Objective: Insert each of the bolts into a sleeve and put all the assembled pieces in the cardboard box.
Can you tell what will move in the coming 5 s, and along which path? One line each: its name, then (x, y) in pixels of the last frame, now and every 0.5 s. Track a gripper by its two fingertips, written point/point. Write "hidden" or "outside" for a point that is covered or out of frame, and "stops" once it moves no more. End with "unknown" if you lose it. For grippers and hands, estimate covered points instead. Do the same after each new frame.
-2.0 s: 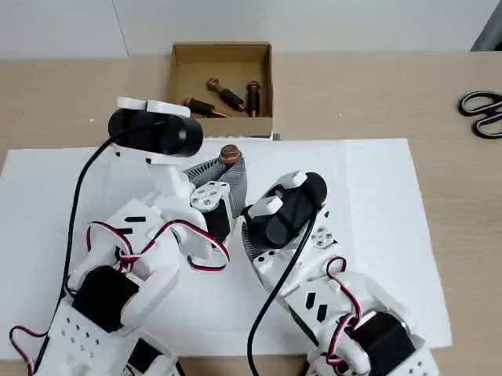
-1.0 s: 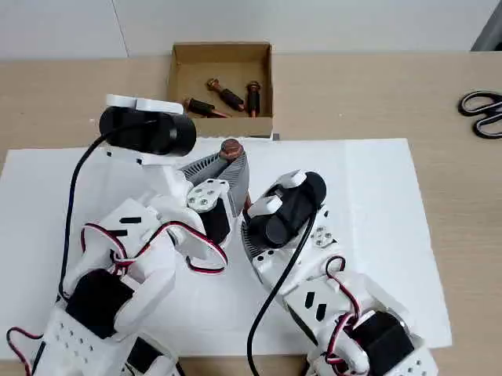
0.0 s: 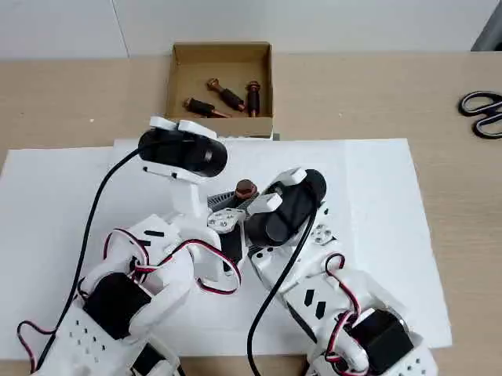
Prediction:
copper bolt: (251, 209) (253, 211) (252, 213) (254, 213) (258, 215) (263, 218) (266, 203) (260, 156) (248, 97) hidden hidden
left gripper: (238, 193)/(256, 195) (241, 192)/(257, 201) (236, 191)/(258, 202) (214, 188)/(242, 199) (182, 187)/(202, 193) (149, 185)/(162, 188) (136, 207)/(145, 208) (137, 222)/(146, 223) (139, 223)/(147, 224) (143, 218)/(152, 219) (147, 209)/(156, 210)
right gripper: (246, 220)/(261, 212) (246, 221)/(262, 213) (246, 221)/(262, 214) (248, 221)/(263, 213) (251, 221)/(267, 213) (254, 220)/(271, 213) (256, 204)/(273, 198) (250, 159)/(267, 154) (241, 102)/(256, 98) (235, 91)/(250, 88) (237, 94)/(256, 91)

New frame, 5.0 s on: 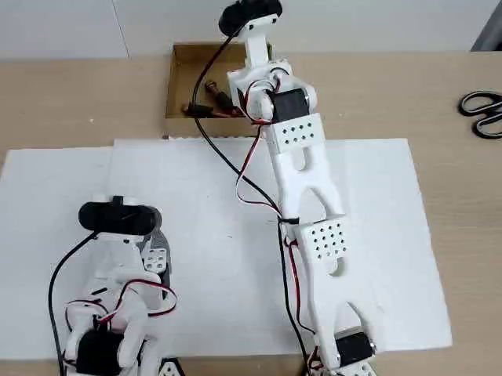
left gripper: (147, 209)/(156, 210) (146, 214)/(155, 215) (135, 240)/(144, 240) stops
right gripper: (237, 94)/(256, 91) (245, 92)/(263, 88) (253, 83)/(269, 79) (312, 136)/(328, 132) (344, 197)/(358, 194) (337, 245)/(349, 242) (333, 261)/(343, 258) stops

